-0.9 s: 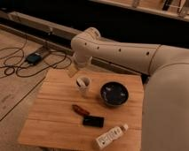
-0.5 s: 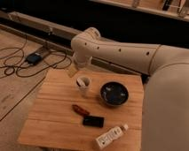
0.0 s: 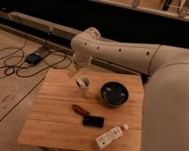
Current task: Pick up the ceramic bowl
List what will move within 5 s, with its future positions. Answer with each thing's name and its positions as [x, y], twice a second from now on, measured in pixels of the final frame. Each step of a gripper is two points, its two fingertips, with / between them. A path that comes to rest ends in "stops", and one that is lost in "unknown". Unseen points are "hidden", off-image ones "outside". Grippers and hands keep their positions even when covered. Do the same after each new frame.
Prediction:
dark ceramic bowl: [114, 94] [114, 94] [114, 94] [114, 94] [114, 94] [114, 94] [114, 94] [114, 94] [114, 94] [113, 94] [108, 93]
robot's right gripper: [71, 77]/[87, 65] [71, 77]/[87, 65] [72, 77]/[87, 65] [85, 76]/[100, 67] [96, 76]/[110, 70] [106, 82]/[120, 76] [112, 87]/[125, 82] [113, 91]/[127, 86] [113, 92]/[126, 87] [116, 91]/[122, 89] [117, 89]/[118, 89]

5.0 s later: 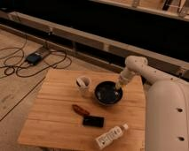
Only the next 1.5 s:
dark ceramic bowl: [108, 93] [107, 91] [109, 87] [110, 85]
robot's right gripper: [117, 89]/[118, 89] [117, 87]/[118, 87] [120, 83]/[120, 83] [121, 81]/[122, 80]

